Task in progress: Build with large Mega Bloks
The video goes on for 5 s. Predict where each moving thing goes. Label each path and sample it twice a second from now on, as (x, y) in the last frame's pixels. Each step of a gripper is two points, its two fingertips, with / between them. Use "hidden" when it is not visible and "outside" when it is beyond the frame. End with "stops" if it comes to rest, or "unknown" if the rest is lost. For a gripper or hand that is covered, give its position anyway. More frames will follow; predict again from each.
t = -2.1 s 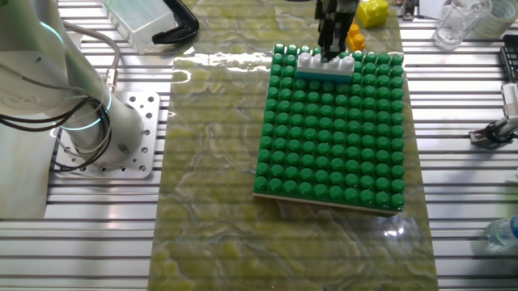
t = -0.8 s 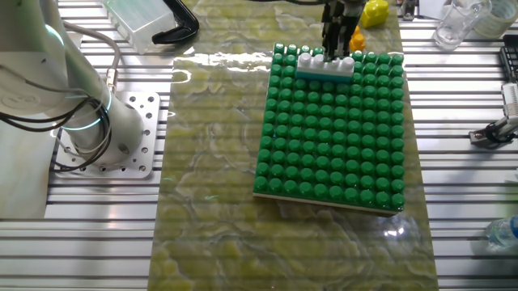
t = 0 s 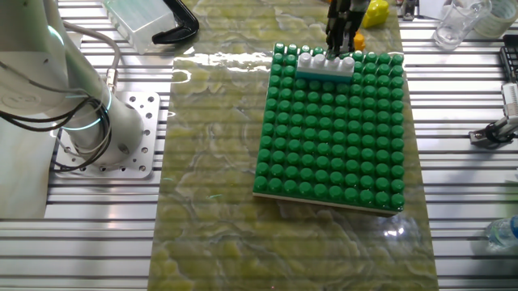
gripper: (330, 57)/(330, 57) (328, 49)/(328, 49) (330, 31)/(330, 31) (339, 30)/(339, 30) (341, 34)/(341, 34) (339, 33)/(339, 33) (339, 33)/(339, 33) (339, 38)/(339, 38) (345, 37)/(345, 37) (349, 40)/(349, 40) (348, 41)/(348, 41)

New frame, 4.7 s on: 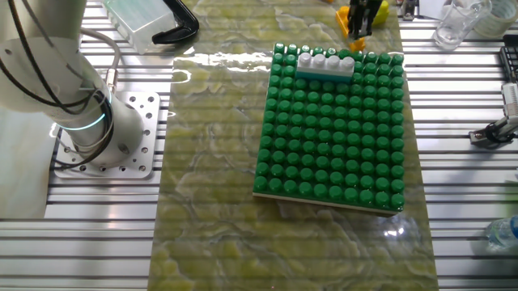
orange four-stud block: (350, 29) (350, 29) (350, 29) (350, 29) (349, 29) (348, 29) (344, 29) (338, 30) stops
gripper: (349, 42)/(349, 42) (350, 40)/(350, 40) (363, 29)/(363, 29) (363, 33)/(363, 33) (363, 36)/(363, 36) (361, 38)/(361, 38) (354, 40)/(354, 40) (344, 41)/(344, 41) (338, 44)/(338, 44) stops

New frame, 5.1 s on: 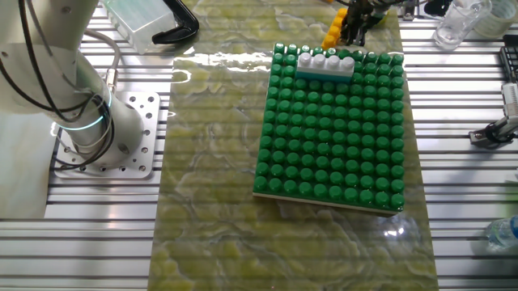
orange four-stud block: (336, 30) (336, 30) (332, 28) (325, 25) (319, 22) (317, 21) stops
gripper: (338, 44)/(338, 44) (338, 43)/(338, 43) (338, 44)/(338, 44) (330, 39)/(330, 39) (314, 29)/(314, 29) (309, 25)/(309, 25) (311, 18)/(311, 18) (315, 8)/(317, 16) stops

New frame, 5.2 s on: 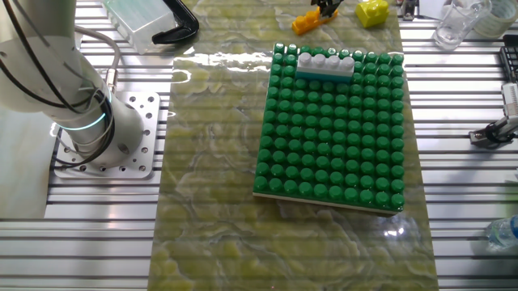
gripper: (314, 8)/(319, 16) (315, 7)/(319, 16) (323, 3)/(330, 14) outside/(329, 17) (318, 2)/(327, 19) (319, 2)/(327, 19) (319, 1)/(328, 18) (319, 1)/(327, 18) (306, 1)/(318, 20) (309, 7)/(316, 17) (310, 9)/(318, 19)

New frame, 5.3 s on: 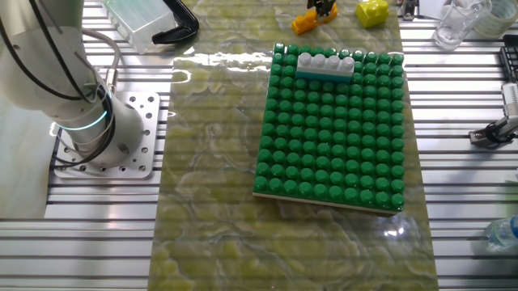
orange four-stud block: (315, 19) (315, 19) (315, 19) (315, 19) (315, 18) (315, 17) (315, 17) (313, 8) (319, 18) (334, 28) (333, 37)
gripper: (310, 9)/(317, 19) (310, 10)/(319, 22) (311, 10)/(322, 25) (312, 12)/(321, 24) (313, 15)/(320, 24) (314, 16)/(319, 23) (313, 12)/(317, 19) (314, 9)/(318, 17) (320, 18)/(323, 27) (336, 28)/(338, 37) (334, 36)/(335, 46)

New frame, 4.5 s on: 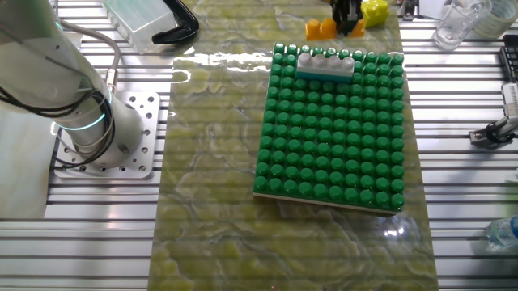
orange four-stud block: (334, 28) (333, 37) (333, 36) (333, 42) (332, 51) (332, 59) (332, 57) stops
gripper: (336, 28)/(338, 37) (334, 36)/(335, 46) (335, 35)/(335, 45) (338, 43)/(336, 52) (337, 54)/(336, 63) (336, 57)/(335, 67) (334, 56)/(332, 66) (333, 54)/(332, 64) (333, 49)/(332, 58) (331, 55)/(331, 65) (332, 54)/(332, 63)

